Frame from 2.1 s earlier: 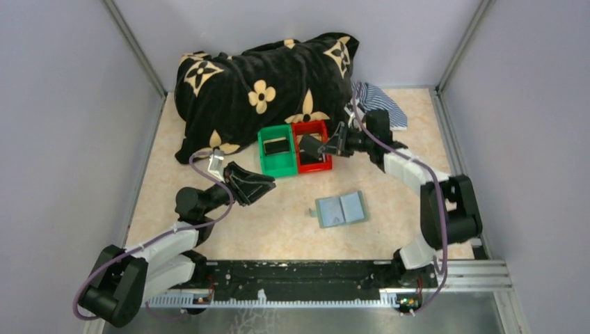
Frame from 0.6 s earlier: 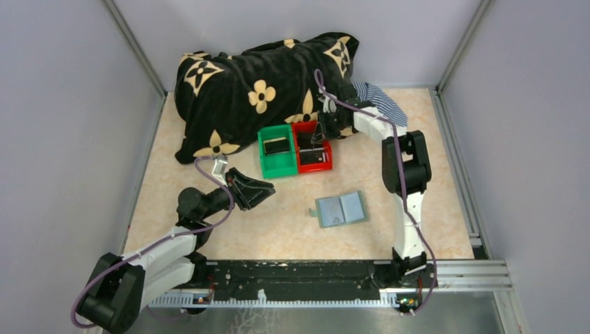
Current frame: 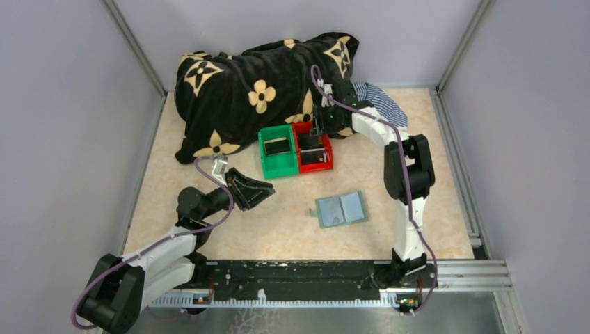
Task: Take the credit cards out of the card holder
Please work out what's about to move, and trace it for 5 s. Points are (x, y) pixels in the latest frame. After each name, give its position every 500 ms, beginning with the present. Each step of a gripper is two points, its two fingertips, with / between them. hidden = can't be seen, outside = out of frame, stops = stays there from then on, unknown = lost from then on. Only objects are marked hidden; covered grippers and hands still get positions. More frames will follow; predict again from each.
robot's left gripper: (272, 185)/(273, 189) (273, 186)/(274, 190) (298, 195)/(301, 204) (327, 214)/(331, 218) (324, 213)/(329, 215) (325, 213)/(330, 215) (324, 214)/(330, 216) (330, 213)/(336, 214) (339, 211)/(344, 213) (343, 211)/(349, 212) (348, 210)/(353, 212)
robot's right gripper: (311, 134)/(318, 133) (322, 137)/(329, 136) (346, 173)/(354, 172) (349, 211)/(349, 211) (348, 214)/(348, 214) (348, 214)/(348, 214) (347, 214)/(347, 214) (348, 214)/(348, 214) (348, 214)/(348, 214) (353, 208)/(353, 208) (365, 203)/(365, 203)

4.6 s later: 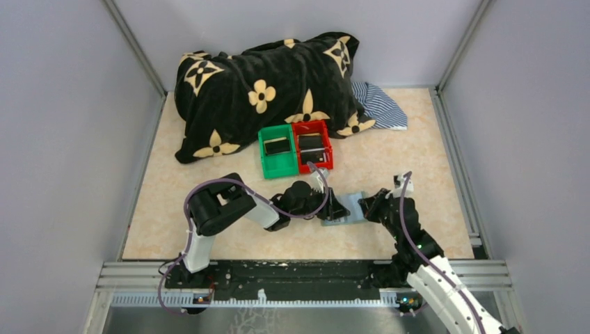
robot's left gripper: (344, 211)/(349, 213) (350, 209)/(355, 211) (356, 206)/(362, 208) (341, 200)/(346, 204) (325, 214)/(331, 216) (325, 214)/(331, 216) (328, 213)/(333, 215) (328, 213)/(333, 214) (328, 213)/(333, 214) (328, 213)/(332, 214) (335, 211)/(339, 211)
robot's right gripper: (360, 200)/(360, 200) (366, 202)/(366, 202) (368, 196)/(368, 196) (360, 199)/(360, 199) (344, 208)/(345, 208) (342, 207)/(345, 207) (344, 209)/(346, 210) (342, 209)/(342, 209) (344, 205)/(344, 205) (348, 211)/(348, 211) (345, 212)/(345, 212)

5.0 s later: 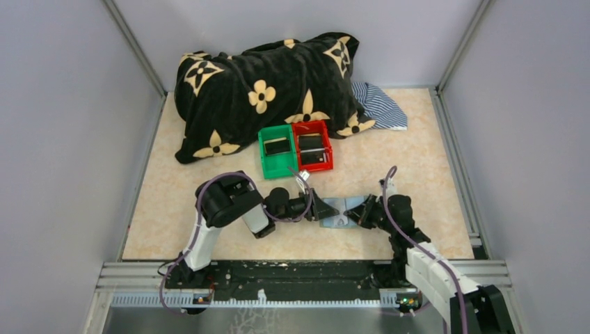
silver credit card: (340, 212) (340, 212) (340, 212) (344, 211) (346, 212) (349, 212) (352, 212) (360, 206) (358, 189) (334, 149) (308, 133)
robot's left gripper: (335, 211)/(338, 211) (329, 212)/(332, 213) (330, 212)/(334, 212) (331, 211)/(334, 211) (333, 210)/(336, 210) (341, 208)/(343, 208) (340, 209)/(343, 208) (339, 208)/(342, 207) (337, 209)/(340, 208) (324, 209)/(326, 211) (308, 220)/(309, 225)
robot's right gripper: (345, 212)/(345, 212) (346, 212)/(347, 212) (346, 211)/(346, 211) (353, 212)/(353, 212) (356, 213)/(356, 213) (355, 212)/(355, 212) (357, 213)/(357, 213) (368, 206)/(368, 206) (369, 194)/(369, 194) (347, 145)/(347, 145) (312, 113)/(312, 113)

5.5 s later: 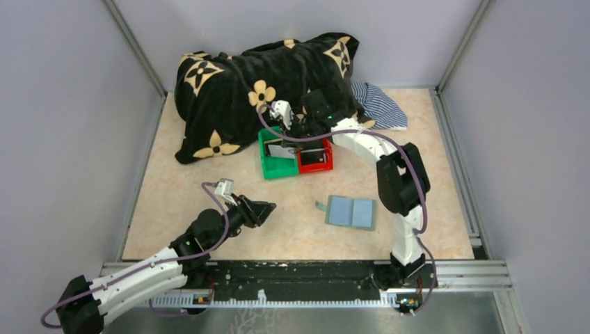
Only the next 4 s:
silver credit card: (282, 151) (276, 148) (274, 141) (276, 145) (279, 152) (279, 151) (279, 164) stops
robot's right gripper: (281, 145)/(281, 145) (274, 144)/(274, 144) (269, 136)/(269, 136) (272, 141)/(272, 141) (280, 146)/(280, 146) (277, 145)/(278, 141) (278, 142)/(278, 141) (278, 146)/(283, 134) (309, 159)/(318, 147)

